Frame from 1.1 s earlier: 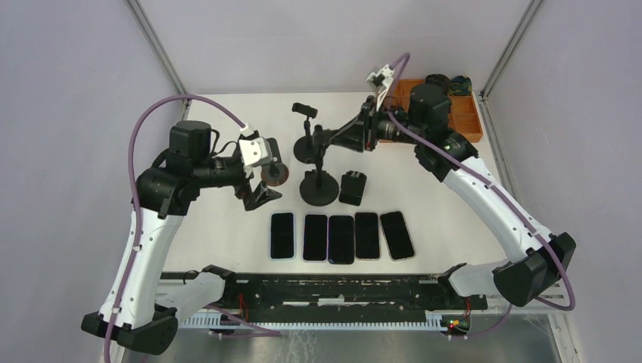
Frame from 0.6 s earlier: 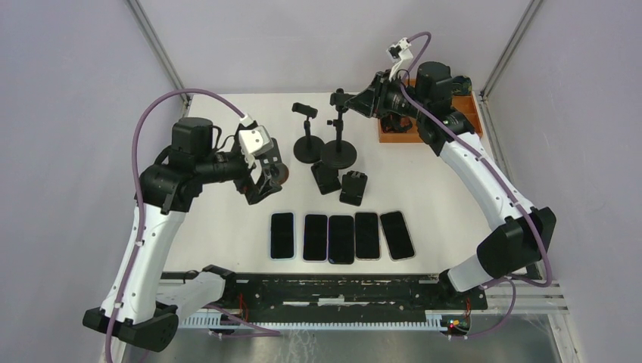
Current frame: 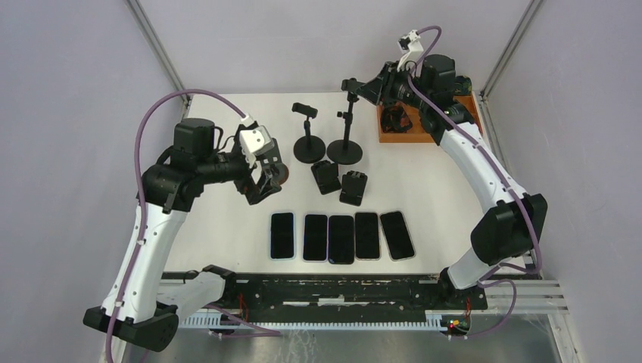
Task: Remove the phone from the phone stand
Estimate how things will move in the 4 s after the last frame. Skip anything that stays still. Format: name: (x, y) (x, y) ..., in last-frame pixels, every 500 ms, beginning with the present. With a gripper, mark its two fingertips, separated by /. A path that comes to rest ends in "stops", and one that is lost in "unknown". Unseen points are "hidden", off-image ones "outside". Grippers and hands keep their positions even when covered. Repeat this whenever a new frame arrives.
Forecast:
black clamp phone stand with round base: (345, 126) (357, 130) (358, 133) (360, 139) stops
robot's left gripper: (267, 158)/(281, 186) (266, 161)/(282, 187) (265, 161)/(282, 187) (261, 160)/(280, 184) (240, 156)/(262, 171) (242, 174)/(264, 182) (239, 172)/(263, 177) (233, 169)/(258, 172) (233, 168)/(257, 172)
robot's right gripper: (358, 90)/(362, 89) (362, 96)/(367, 95) (366, 104)/(371, 102) (365, 120)/(384, 111) (393, 124)/(422, 117) (430, 186)/(460, 190) (443, 185)/(473, 192) (436, 174)/(467, 177) (440, 174)/(471, 178)

